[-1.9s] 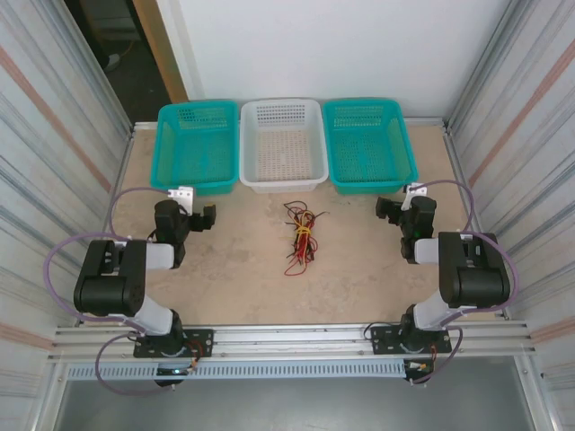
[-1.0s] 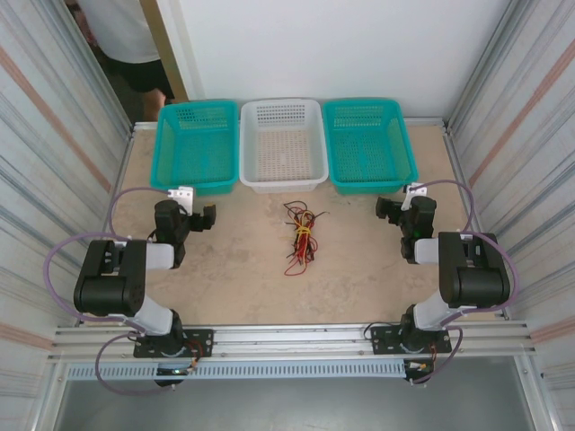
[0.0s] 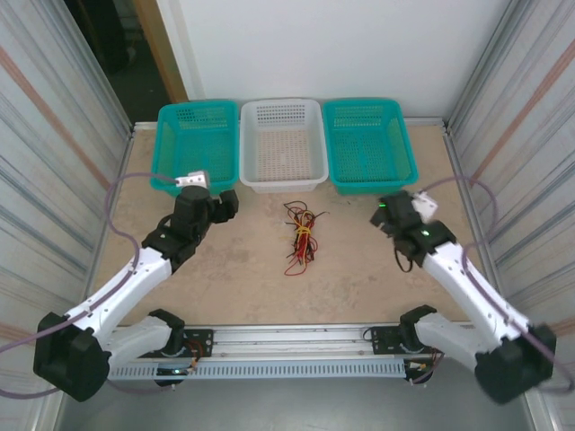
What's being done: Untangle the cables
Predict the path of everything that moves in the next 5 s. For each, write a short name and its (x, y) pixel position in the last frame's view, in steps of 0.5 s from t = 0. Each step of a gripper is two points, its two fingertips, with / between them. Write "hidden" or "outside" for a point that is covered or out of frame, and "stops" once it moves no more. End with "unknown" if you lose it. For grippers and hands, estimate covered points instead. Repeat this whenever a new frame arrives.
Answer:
yellow cable: (304, 231) (304, 231) (304, 231) (303, 221) (302, 205) (300, 190) (295, 185) (291, 183) stops
yellow cable: (304, 235) (304, 235) (304, 235) (303, 225) (302, 209) (300, 193) (296, 188) (292, 185) (285, 184) stops
red cables: (302, 241) (302, 241) (302, 241) (301, 230) (300, 213) (298, 197) (293, 192) (290, 190) (284, 187) stops
black cables: (303, 231) (303, 231) (303, 231) (302, 219) (300, 200) (299, 182) (293, 175) (289, 171) stops
robot's left gripper: (202, 198)/(230, 193) (217, 199)/(241, 195) (214, 209)/(238, 203) (217, 211)/(241, 205) (240, 198)/(263, 192) (278, 194)/(296, 201) (285, 195)/(303, 201) (296, 196)/(297, 196) (284, 192)/(287, 193) stops
robot's right gripper: (386, 215)/(416, 234) (303, 216)/(325, 217) (282, 218)/(297, 217) (297, 221)/(298, 221) (299, 195)/(300, 195) (308, 176)/(308, 176) (305, 170)/(306, 170) (301, 169)/(302, 169) (317, 163)/(337, 170) (297, 175)/(308, 178) (304, 178)/(304, 178)

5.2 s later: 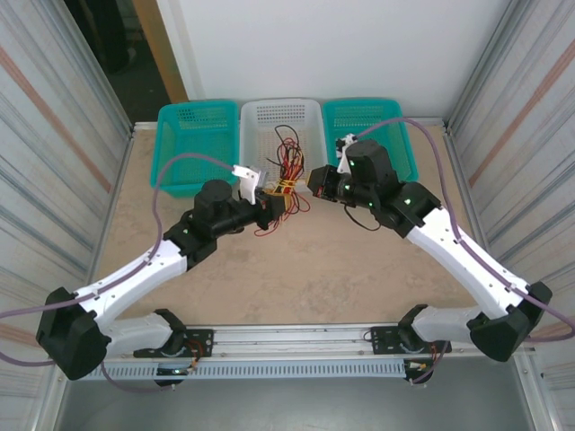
yellow cable: (288, 183) (292, 179) (305, 185) (319, 193) (327, 195) (322, 189) (313, 177) (313, 166) (319, 164) (332, 172) (342, 177)
yellow cable: (288, 185) (291, 181) (304, 190) (319, 202) (329, 209) (324, 207) (309, 190) (301, 178) (293, 174) (313, 186) (332, 214)
red cables: (287, 189) (289, 185) (302, 193) (318, 204) (327, 212) (322, 209) (307, 194) (299, 180) (292, 176) (310, 190) (331, 216)
black cables: (287, 168) (290, 165) (305, 175) (323, 189) (335, 199) (329, 196) (313, 179) (303, 165) (295, 161) (317, 174) (341, 201)
robot's left gripper: (286, 195)/(288, 196) (291, 192)/(293, 194) (304, 198)/(305, 200) (321, 216)/(322, 220) (325, 228)/(326, 231) (320, 220)/(321, 223) (306, 202)/(308, 204) (299, 188)/(301, 188) (292, 187)/(292, 187) (314, 207)/(314, 209) (326, 228)/(326, 231)
robot's right gripper: (310, 178)/(311, 178) (325, 178)/(326, 178) (332, 177)/(332, 177) (323, 160)/(323, 160) (329, 137)/(329, 138) (321, 135)/(321, 135) (319, 140)/(319, 141) (359, 144)/(360, 144) (389, 153)/(389, 154) (387, 156)/(387, 156) (359, 115)/(359, 115)

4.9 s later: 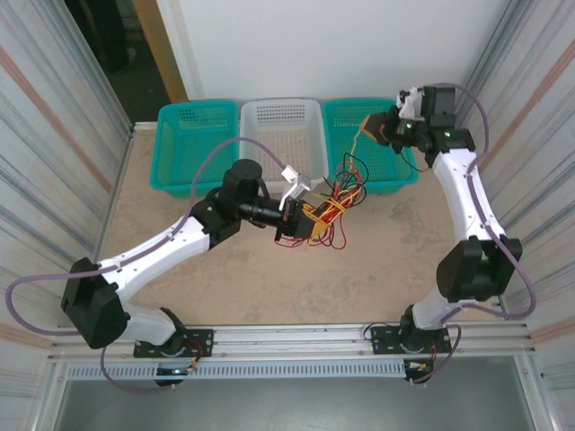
yellow cable: (341, 181) (346, 161) (343, 147) (346, 141) (353, 146) (361, 155) (369, 164) (374, 165) (378, 164) (367, 168) (342, 179)
yellow cable: (331, 212) (337, 223) (315, 200) (304, 186) (299, 183) (291, 185) (284, 188) (290, 212) (300, 240) (305, 258) (305, 258)
red cables: (330, 215) (337, 221) (313, 202) (302, 189) (297, 187) (291, 190) (286, 192) (292, 214) (300, 240) (305, 257) (305, 257)
black cables: (341, 199) (345, 210) (321, 191) (310, 178) (305, 176) (299, 179) (294, 182) (298, 205) (304, 233) (308, 250) (308, 250)
robot's left gripper: (326, 226)/(326, 229) (333, 235)/(333, 238) (316, 218)/(318, 220) (307, 199)/(309, 200) (296, 196)/(297, 197) (285, 196)/(286, 197) (278, 197)/(279, 198) (270, 210)/(271, 211) (294, 236)/(296, 238) (291, 224)/(304, 234) (282, 183)/(294, 196)
robot's right gripper: (363, 126)/(363, 126) (348, 76)/(349, 76) (367, 73)/(367, 74) (413, 88)/(413, 89) (428, 119)/(428, 120) (453, 150)/(453, 150) (464, 160)/(464, 160) (496, 159)/(496, 160) (485, 144)/(485, 144) (436, 131)/(436, 131) (401, 133)/(402, 134)

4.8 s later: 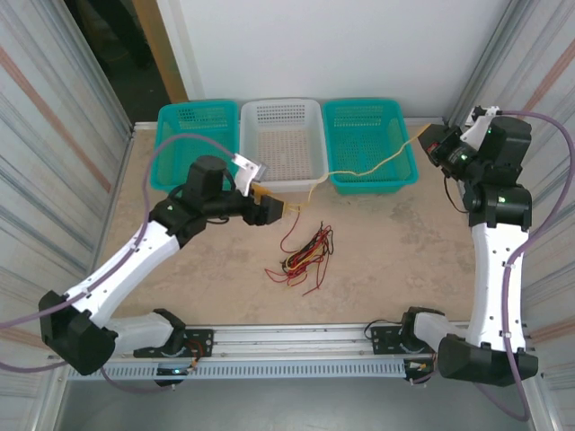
yellow cable: (349, 175) (331, 185) (323, 186) (282, 161) (228, 131) (204, 128) (207, 143) stops
robot's left gripper: (273, 196)/(287, 207) (300, 195)/(306, 203) (296, 208)/(300, 212) (288, 197)/(288, 198) (212, 128)/(212, 128) (187, 138)/(195, 136) (182, 141)/(202, 136) (255, 196)/(269, 198) (272, 233)/(285, 237) (277, 245)/(287, 249) (282, 249)/(290, 252)
robot's right gripper: (421, 131)/(421, 132) (381, 134)/(381, 134) (379, 132)/(379, 132) (383, 123)/(396, 135) (374, 174)/(387, 186) (369, 193)/(381, 203) (368, 195)/(382, 206) (347, 218)/(363, 226) (338, 232)/(355, 240) (335, 235)/(352, 243) (327, 240)/(341, 246)

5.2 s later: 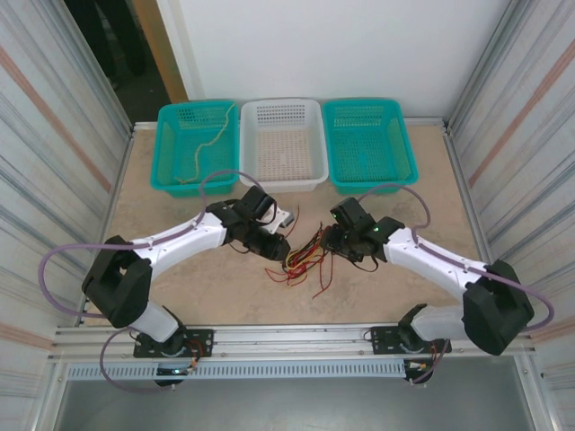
yellow cable: (305, 258) (305, 258) (305, 258) (305, 258) (304, 258) (304, 258) (304, 257) (302, 253) (292, 234) (298, 207) (311, 180)
black cables: (308, 250) (308, 250) (308, 250) (308, 250) (306, 250) (306, 250) (306, 250) (304, 250) stops
robot's left gripper: (284, 255)/(288, 256) (286, 262)/(290, 264) (286, 260)/(293, 262) (289, 263)/(291, 264) (287, 242)/(290, 244) (282, 260)/(288, 262) (289, 259)/(293, 260) (292, 249)/(293, 249) (291, 228)/(291, 229) (286, 202)/(287, 202) (281, 194)/(281, 194)
robot's right gripper: (325, 242)/(339, 249) (320, 240)/(334, 245) (321, 239)/(335, 245) (321, 237)/(335, 243) (314, 230)/(329, 237) (302, 226)/(312, 231) (302, 233)/(311, 237) (300, 231)/(314, 237) (304, 232)/(317, 238) (319, 241)/(332, 248) (349, 203)/(364, 213)

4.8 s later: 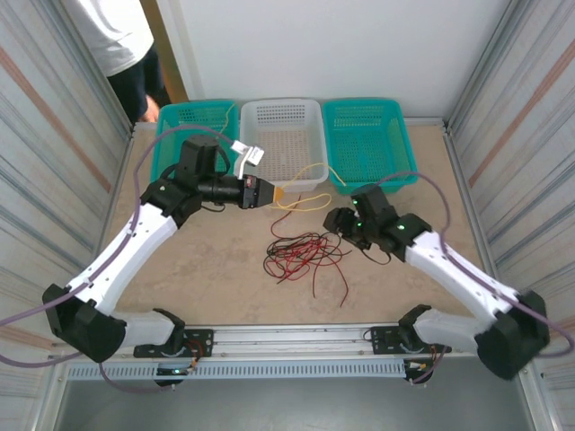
yellow cable: (310, 189) (313, 167) (315, 145) (314, 142) (305, 141) (249, 128) (194, 115) (179, 131) (191, 155) (199, 158) (199, 158)
robot's left gripper: (282, 195)/(282, 195) (279, 180)/(280, 180) (288, 162)/(288, 162) (289, 160)/(289, 160) (270, 152)/(271, 152) (253, 168)/(253, 168) (176, 130)/(176, 130) (165, 117)/(165, 117) (178, 138)/(190, 128) (240, 162)/(253, 162) (276, 226)/(284, 228)
robot's right gripper: (328, 223)/(344, 232) (356, 193)/(369, 204) (304, 194)/(321, 199) (297, 178)/(308, 180) (347, 188)/(348, 188) (367, 201)/(368, 201) (349, 208)/(366, 211) (351, 208)/(369, 211) (348, 209)/(366, 212) (329, 217)/(347, 220) (314, 230)/(326, 233)

